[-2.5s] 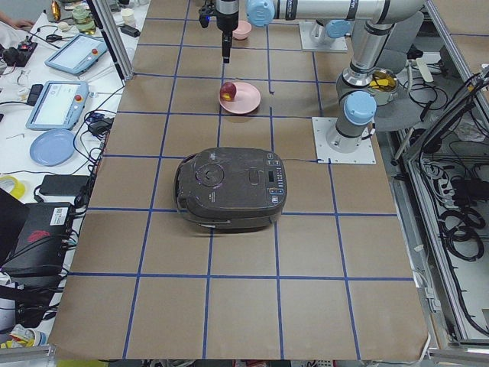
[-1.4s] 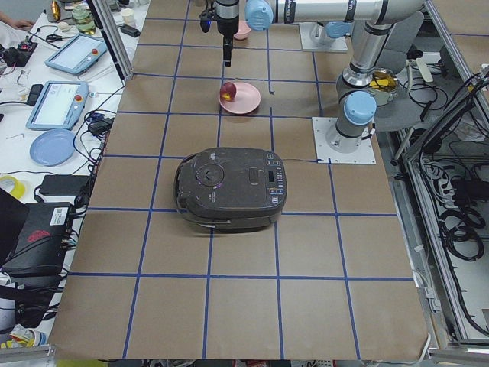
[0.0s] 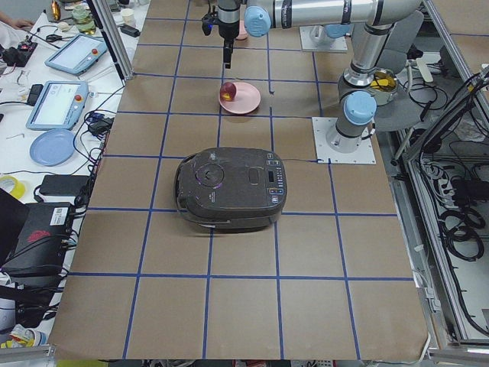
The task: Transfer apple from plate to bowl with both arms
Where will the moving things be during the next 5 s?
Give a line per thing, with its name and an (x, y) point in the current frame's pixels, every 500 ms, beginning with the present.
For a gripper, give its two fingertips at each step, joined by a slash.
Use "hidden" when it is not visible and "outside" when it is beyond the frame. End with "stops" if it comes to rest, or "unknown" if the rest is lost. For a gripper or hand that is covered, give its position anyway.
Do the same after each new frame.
red apple: (228, 91) (228, 91) (228, 91) (228, 91) (228, 91) (229, 91) (232, 90) (231, 81) (229, 71) (228, 62) (233, 58)
pink bowl: (241, 30) hidden hidden hidden hidden (242, 30) (234, 32) (236, 40) (239, 50) (241, 57) (241, 57)
robot's left gripper: (228, 70)/(230, 56) (233, 75)/(235, 62) (234, 88)/(237, 75) (232, 95)/(235, 82) (228, 99)/(232, 87) (225, 98)/(229, 87) (229, 98)/(232, 89) (222, 89)/(225, 80) (224, 81)/(224, 71) (228, 70)/(225, 60) (237, 63)/(233, 54)
robot's right gripper: outside outside outside (240, 24)/(240, 16) (244, 32)/(244, 29) (242, 30)/(242, 29) (236, 31)/(236, 31) (240, 49)/(240, 48) (242, 55)/(243, 51) (231, 37)/(233, 28) (230, 12)/(233, 2)

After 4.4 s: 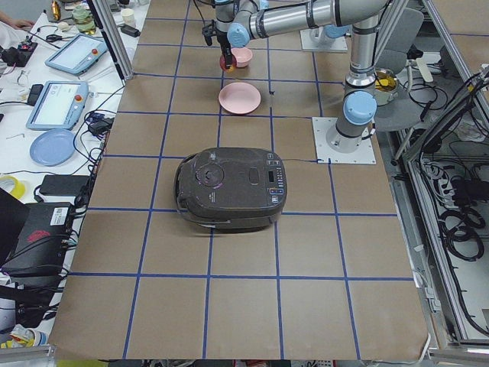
red apple: (228, 63) (232, 58) (237, 54) (241, 50) (241, 52) stops
robot's left gripper: (227, 71)/(224, 62) (236, 64)/(231, 55) (239, 56)/(236, 47) (241, 57)/(238, 48) (240, 59)/(239, 50) (240, 62)/(238, 53) (238, 62)/(237, 50) (232, 58)/(231, 45) (223, 58)/(223, 44) (218, 67)/(219, 53) (221, 71)/(222, 57)
robot's right gripper: (233, 41)/(235, 33) (229, 15)/(232, 6) outside outside outside outside outside stops

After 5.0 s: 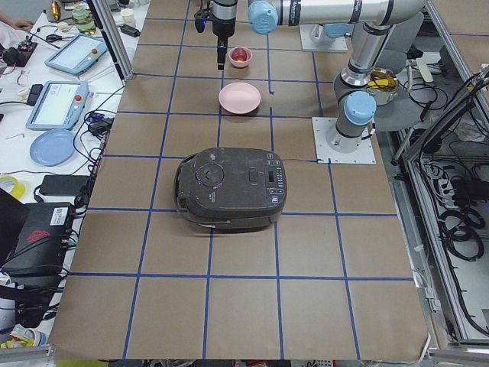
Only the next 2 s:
robot's left gripper: (221, 71)/(222, 57) (225, 72)/(227, 58) (229, 67)/(230, 52) (234, 62)/(235, 47) (235, 60)/(236, 45)

